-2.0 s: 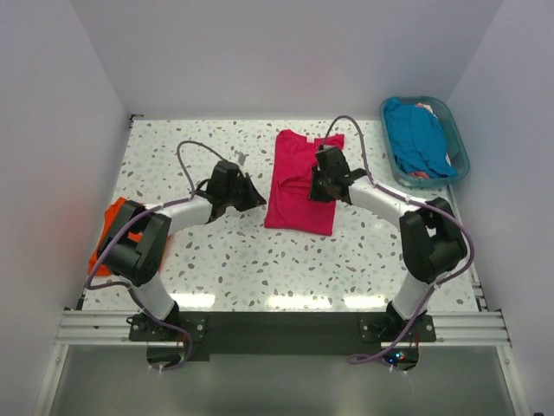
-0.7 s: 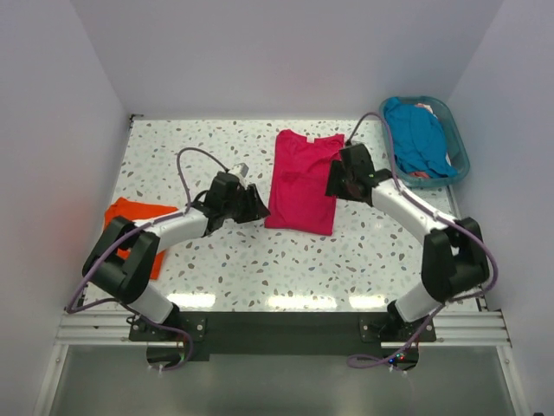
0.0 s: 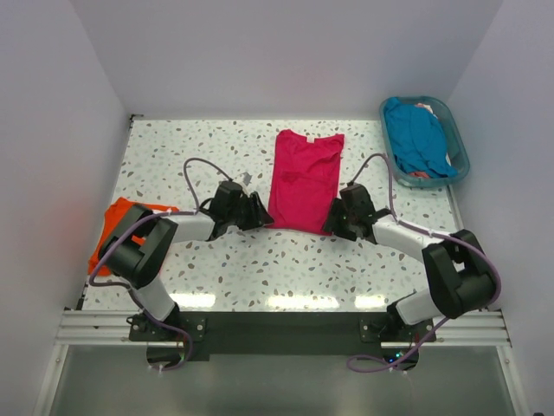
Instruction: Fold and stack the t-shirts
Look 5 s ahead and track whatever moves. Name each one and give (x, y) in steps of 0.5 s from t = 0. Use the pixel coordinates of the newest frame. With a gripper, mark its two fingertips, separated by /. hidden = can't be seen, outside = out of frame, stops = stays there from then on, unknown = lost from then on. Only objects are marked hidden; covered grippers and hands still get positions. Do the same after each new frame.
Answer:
magenta t-shirt: (305, 183) (305, 183) (303, 193) (299, 216) stops
robot's left gripper: (264, 223)/(273, 221) (270, 223)/(270, 223) (259, 230)/(259, 230) (253, 263)/(263, 262) (280, 219)/(281, 219) (269, 214)/(269, 214) (260, 210)/(268, 209) (256, 259)/(272, 259) (265, 262)/(275, 261) (270, 265)/(270, 265) (264, 271)/(264, 271)
robot's right gripper: (322, 228)/(336, 233) (328, 231)/(328, 231) (335, 238)/(335, 238) (331, 262)/(342, 263) (319, 224)/(321, 224) (325, 218)/(326, 218) (331, 217)/(341, 222) (341, 255)/(355, 261) (335, 257)/(344, 260) (337, 261)/(337, 261) (342, 274)/(342, 274)

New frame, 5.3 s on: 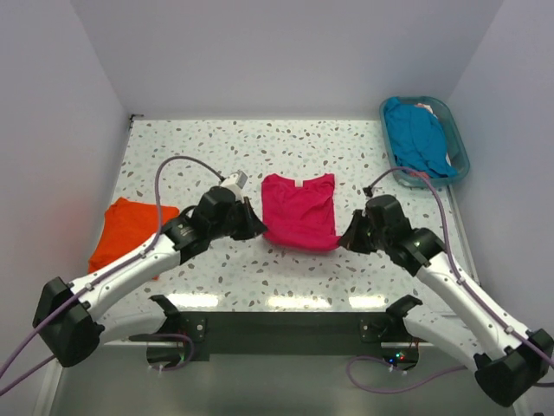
magenta t-shirt: (299, 213) (300, 202) (299, 194) (299, 194) (299, 194) (299, 194) (298, 196) (294, 202) stops
robot's left gripper: (266, 229)/(266, 229) (267, 177)/(267, 177) (250, 167)/(265, 159) (264, 192)/(275, 190) (261, 212)/(272, 211) (266, 215)/(266, 215) (260, 216)/(260, 216) (249, 220)/(263, 219) (249, 205)/(269, 200) (255, 201)/(270, 198) (275, 205)/(276, 205)
robot's right gripper: (340, 242)/(340, 242) (342, 180)/(342, 180) (329, 164)/(344, 170) (315, 185)/(327, 187) (324, 209)/(337, 210) (329, 209)/(329, 209) (337, 205)/(337, 205) (333, 207)/(344, 209) (314, 188)/(322, 188) (317, 195)/(324, 196) (314, 189)/(322, 190)

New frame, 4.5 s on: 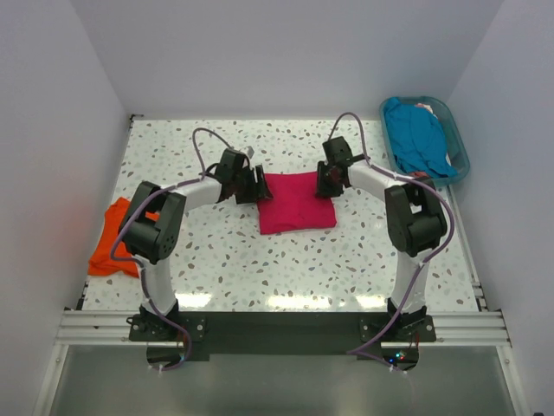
magenta t-shirt: (297, 203) (294, 202) (253, 192) (176, 183) (155, 193) (146, 196) (143, 205) (137, 220) (132, 226) stops
robot's left gripper: (256, 201)/(271, 198) (276, 205)/(276, 205) (227, 172)/(227, 172) (152, 176)/(152, 176) (134, 181)/(134, 181) (125, 181)/(125, 181) (121, 189)/(121, 189) (112, 234)/(130, 206) (196, 186)/(221, 175) (234, 186)/(259, 184) (240, 192)/(264, 191)
robot's right gripper: (317, 195)/(324, 196) (314, 188)/(322, 189) (316, 161)/(329, 164) (308, 173)/(320, 174) (303, 174)/(314, 175) (305, 172)/(315, 172) (305, 173)/(315, 174) (307, 187)/(323, 188) (334, 153)/(352, 157) (400, 139)/(415, 149) (409, 150)/(413, 153)

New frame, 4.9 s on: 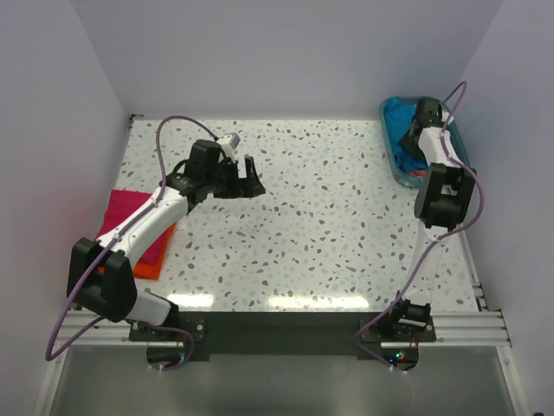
blue t-shirt: (418, 140) (416, 136) (413, 132) (350, 175) (289, 217) (288, 220) (288, 220) (289, 218) (282, 213) (297, 196) (294, 173)
robot's left gripper: (239, 191)/(264, 191) (242, 192)/(266, 192) (242, 191)/(266, 191) (233, 182)/(257, 181) (221, 199)/(244, 194) (226, 241)/(245, 237) (234, 239)/(246, 236) (237, 234)/(237, 234) (211, 184)/(211, 184) (186, 136)/(186, 136) (178, 125)/(178, 125)
robot's right gripper: (406, 148)/(416, 156) (416, 141)/(416, 141) (428, 100)/(428, 100) (382, 71)/(382, 71) (321, 157)/(340, 162) (292, 233)/(311, 231) (277, 252)/(295, 249) (289, 252)/(289, 252) (337, 209)/(337, 209) (378, 144)/(378, 144) (396, 120)/(396, 120)

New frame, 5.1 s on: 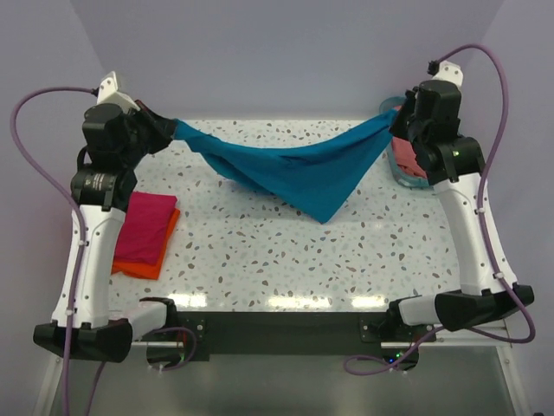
blue t-shirt: (293, 170) (268, 161) (258, 91) (294, 168) (295, 180) (295, 180) (294, 179) (284, 168) (278, 137) (253, 86) (262, 157)
robot's left gripper: (175, 122)/(175, 122) (158, 63)/(158, 63) (123, 40)/(123, 40) (204, 189)/(204, 189) (217, 210)/(217, 210) (215, 215)/(215, 215) (211, 207)/(211, 207) (177, 165)/(177, 165) (190, 59)/(190, 59) (148, 25)/(148, 25) (196, 207)/(196, 207)
robot's right gripper: (398, 117)/(398, 117) (369, 58)/(369, 58) (377, 54)/(377, 54) (363, 103)/(374, 111) (359, 182)/(378, 190) (358, 224)/(372, 232) (365, 219)/(365, 219) (396, 152)/(396, 152) (347, 77)/(347, 77) (369, 54)/(369, 54) (352, 211)/(354, 211)

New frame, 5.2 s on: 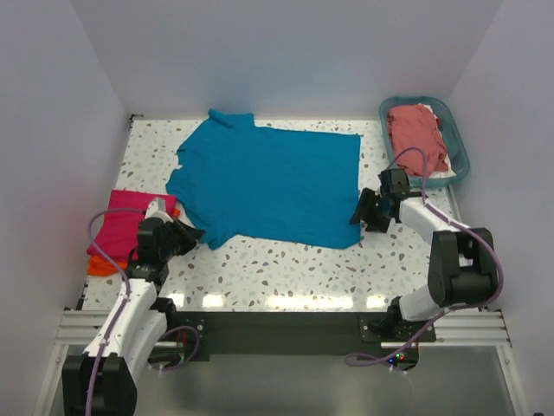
blue t-shirt: (265, 182) (265, 182) (266, 183) (271, 185) (270, 171) (270, 167) stops
robot's left gripper: (202, 231)/(202, 231) (202, 237)/(202, 237) (197, 238)/(197, 238) (193, 222)/(193, 222) (200, 173)/(200, 173) (208, 152)/(208, 152) (214, 146)/(214, 146) (209, 143)/(216, 138) (190, 178)/(190, 178) (186, 193)/(186, 192) (184, 195)/(191, 189)
robot's right gripper: (351, 222)/(365, 228) (351, 244)/(363, 250) (355, 243)/(355, 243) (364, 238)/(364, 238) (355, 195)/(355, 195) (360, 186)/(360, 186) (359, 183)/(361, 184) (351, 178)/(357, 181) (336, 188)/(339, 189) (349, 165)/(355, 167) (343, 196)/(358, 201)

